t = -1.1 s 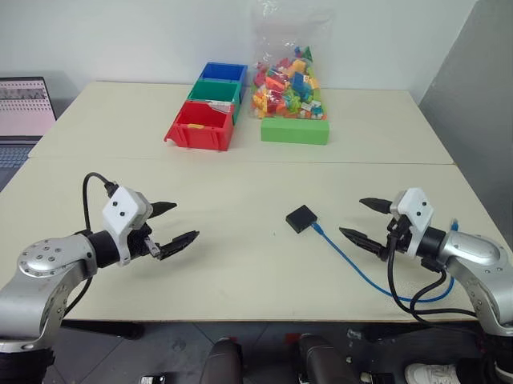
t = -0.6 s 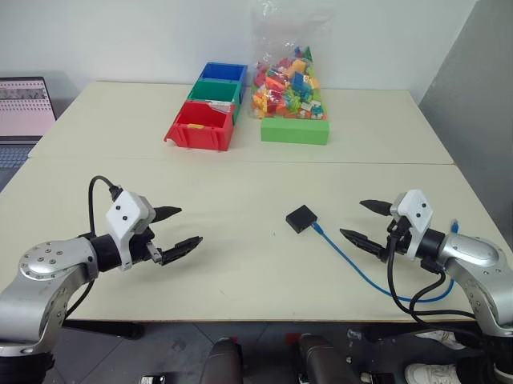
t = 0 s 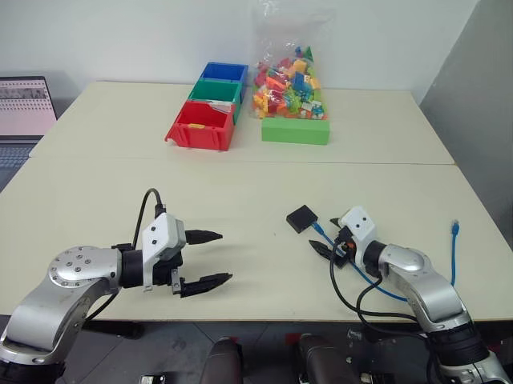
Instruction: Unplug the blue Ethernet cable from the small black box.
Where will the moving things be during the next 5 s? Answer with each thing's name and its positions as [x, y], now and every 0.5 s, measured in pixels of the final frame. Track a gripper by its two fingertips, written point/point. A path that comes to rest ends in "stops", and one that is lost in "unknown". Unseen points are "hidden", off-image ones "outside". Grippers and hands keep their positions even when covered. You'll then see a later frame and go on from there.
small black box: [301, 218] [301, 220] [293, 220] [257, 218] [243, 219] [242, 221] [244, 227] [244, 232] [244, 236] [244, 238] [237, 231]
blue Ethernet cable: [394, 295] [395, 294] [392, 286] [372, 254] [363, 245] [362, 247] [363, 250] [363, 251] [363, 251] [365, 248] [367, 245]
left gripper: [223, 236]/[233, 275] [221, 232]/[232, 267] [221, 224]/[233, 253] [239, 219]/[249, 236] [249, 219]/[252, 228] [249, 223]/[251, 230] [251, 229]/[252, 236] [250, 233]/[252, 241] [250, 238]/[251, 246] [252, 239]/[252, 248] [243, 232]/[245, 240]
right gripper: [329, 220]/[309, 240] [323, 220]/[310, 232] [310, 218]/[305, 222] [273, 206]/[273, 214] [258, 204]/[260, 212] [259, 205]/[261, 223] [263, 211]/[264, 238] [262, 216]/[261, 238] [261, 221]/[258, 238] [265, 228]/[262, 235] [276, 212]/[273, 218]

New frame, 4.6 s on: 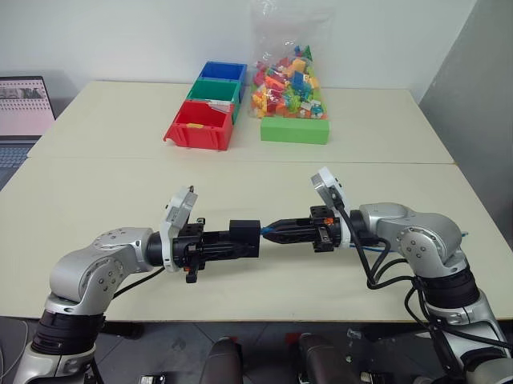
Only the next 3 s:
small black box: [244, 238] [235, 229] [225, 220] [213, 207] [199, 198] [185, 189] [174, 182]
blue Ethernet cable: [365, 248] [367, 244] [370, 241] [372, 237] stops
left gripper: [252, 239]/[252, 248] [241, 230]/[243, 238] [230, 221]/[233, 227] [217, 209]/[221, 214] [197, 210]/[209, 217] [177, 211]/[196, 220] [157, 218]/[182, 230]
right gripper: [265, 228]/[262, 235] [279, 208]/[276, 213] [293, 187]/[289, 192] [302, 167]/[298, 170] [296, 178]/[289, 188] [290, 188]/[280, 206] [296, 194]/[284, 218]

